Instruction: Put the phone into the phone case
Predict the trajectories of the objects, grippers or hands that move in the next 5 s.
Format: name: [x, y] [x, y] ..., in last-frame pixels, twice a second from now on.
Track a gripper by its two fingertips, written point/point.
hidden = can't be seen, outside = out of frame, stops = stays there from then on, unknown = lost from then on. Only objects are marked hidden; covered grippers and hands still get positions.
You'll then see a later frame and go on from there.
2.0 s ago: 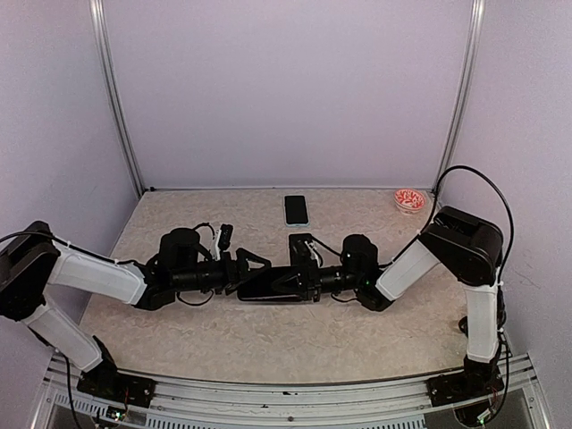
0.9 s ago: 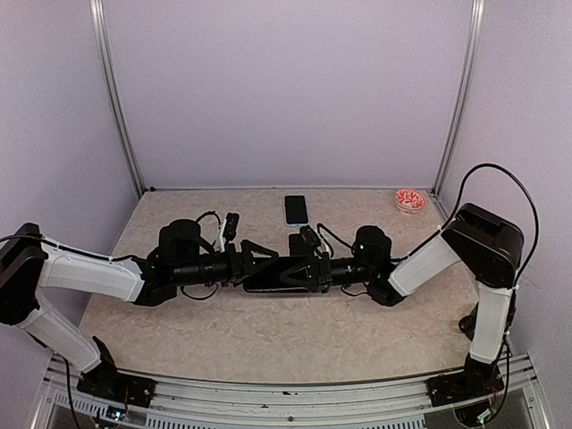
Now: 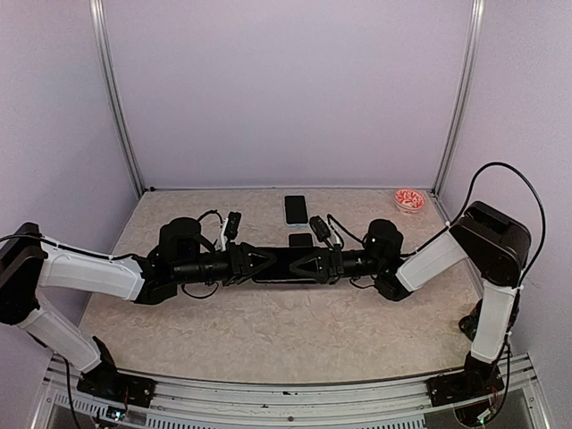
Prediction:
robot's right gripper: [292, 267]/[291, 268] [294, 265]/[294, 265] [297, 263]/[296, 265] [301, 259]/[300, 263] [307, 260]/[308, 263] [328, 251]/[329, 253] [332, 257]/[329, 259] [334, 259]/[326, 261] [334, 268]/[328, 269] [332, 268]/[330, 269] [325, 267]/[324, 267]

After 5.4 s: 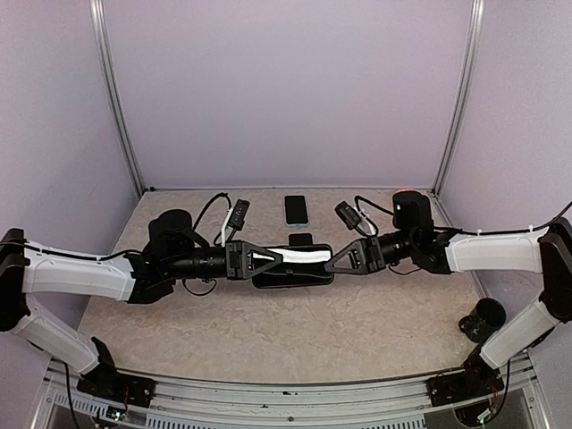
black phone: [293, 266] [292, 277] [291, 286] [290, 288] [290, 287] [291, 289] [292, 295] [293, 302] [300, 278] [310, 240] [314, 225]
black phone case: [293, 266] [292, 277] [291, 286] [290, 288] [290, 287] [291, 289] [292, 295] [293, 302] [300, 278] [310, 240] [314, 225]
robot's left gripper: [280, 259]/[281, 259] [281, 268]/[283, 268] [281, 277]/[282, 278] [280, 278]/[281, 280] [280, 276]/[281, 278] [281, 280]/[282, 281] [285, 285]/[285, 287] [285, 289]/[286, 291] [246, 225]/[261, 234] [269, 254]/[284, 260] [303, 257]/[314, 261]
robot's right gripper: [325, 267]/[325, 267] [328, 264]/[327, 261] [329, 271]/[328, 265] [324, 283]/[323, 279] [323, 281]/[323, 279] [325, 270]/[326, 260] [307, 302]/[307, 293] [307, 308]/[307, 306] [310, 294]/[310, 293] [320, 243]/[321, 242] [323, 241]/[324, 241]

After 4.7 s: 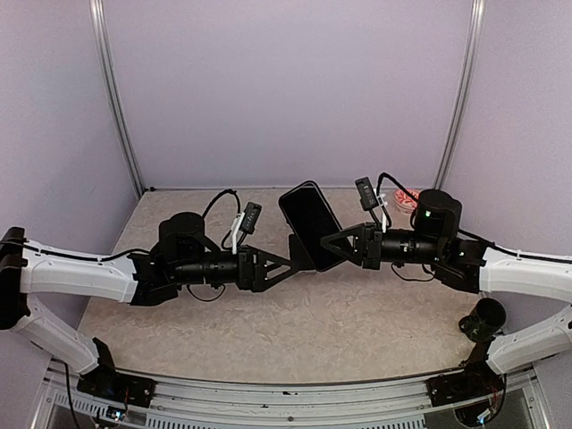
black phone: [313, 226] [315, 224] [319, 218] [321, 216] [322, 217] [322, 220] [323, 224] [326, 246] [332, 273] [329, 296] [316, 305]
black phone case: [313, 226] [315, 224] [319, 218] [321, 216] [322, 217] [322, 220] [323, 224] [326, 246] [332, 273] [329, 296] [316, 305]
robot's left gripper: [283, 261]/[298, 267] [308, 257]/[318, 261] [319, 257]/[324, 259] [322, 262]/[326, 263] [325, 262]/[327, 263] [325, 265]/[326, 265] [320, 263]/[325, 263] [299, 245]/[309, 243] [288, 243]/[299, 240] [272, 240]/[284, 236] [258, 237]/[269, 233]
robot's right gripper: [322, 241]/[323, 240] [323, 239]/[324, 239] [326, 232]/[327, 232] [327, 233]/[328, 232] [328, 233]/[329, 232] [329, 235]/[330, 234] [330, 238]/[331, 237] [331, 257]/[332, 257] [337, 287]/[339, 288] [333, 306]/[334, 307] [312, 312]/[314, 314]

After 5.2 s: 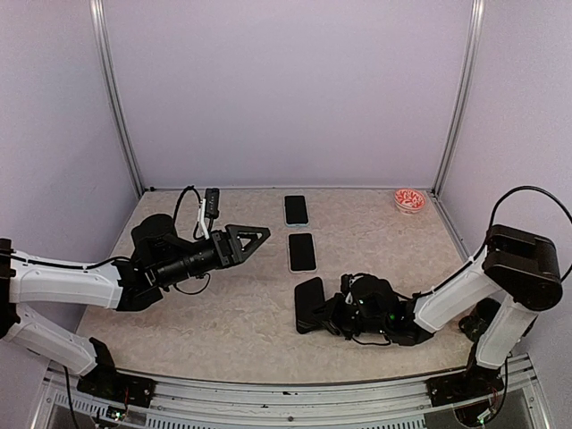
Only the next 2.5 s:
robot's left gripper: [257, 236]/[268, 232] [256, 238]/[268, 233] [257, 238]/[268, 233] [257, 238]/[268, 233] [249, 238]/[266, 232] [203, 214]/[233, 204]
robot's right gripper: [309, 313]/[311, 315] [303, 312]/[306, 316] [303, 311]/[311, 318] [310, 314]/[325, 324] [312, 305]/[343, 316] [374, 222]/[406, 230]

